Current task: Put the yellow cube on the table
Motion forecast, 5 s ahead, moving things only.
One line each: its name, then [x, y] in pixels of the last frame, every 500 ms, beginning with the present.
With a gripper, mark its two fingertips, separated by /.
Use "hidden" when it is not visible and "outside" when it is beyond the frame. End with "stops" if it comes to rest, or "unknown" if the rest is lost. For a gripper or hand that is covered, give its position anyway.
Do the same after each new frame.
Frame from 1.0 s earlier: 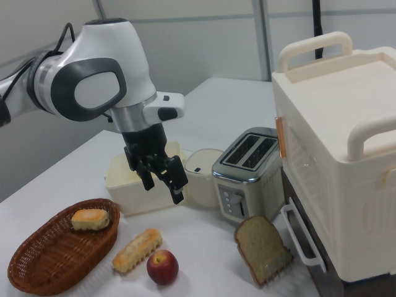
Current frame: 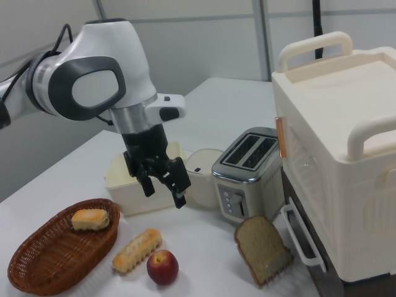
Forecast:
gripper: [181, 206]/[153, 195] [194, 244]/[177, 218] outside/[221, 263] outside outside outside outside outside outside outside/[223, 287] [207, 264]/[198, 249]

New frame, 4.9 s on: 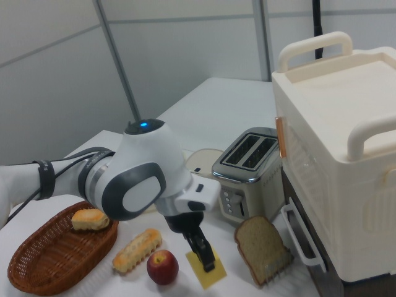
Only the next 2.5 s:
yellow cube: [206, 265] [199, 239] [199, 242] [198, 245] stops
gripper: [211, 268]/[201, 253] [202, 240]/[196, 227] [198, 234]/[191, 223] [201, 244]/[191, 232] [201, 240]/[188, 230] [171, 213]/[151, 203]

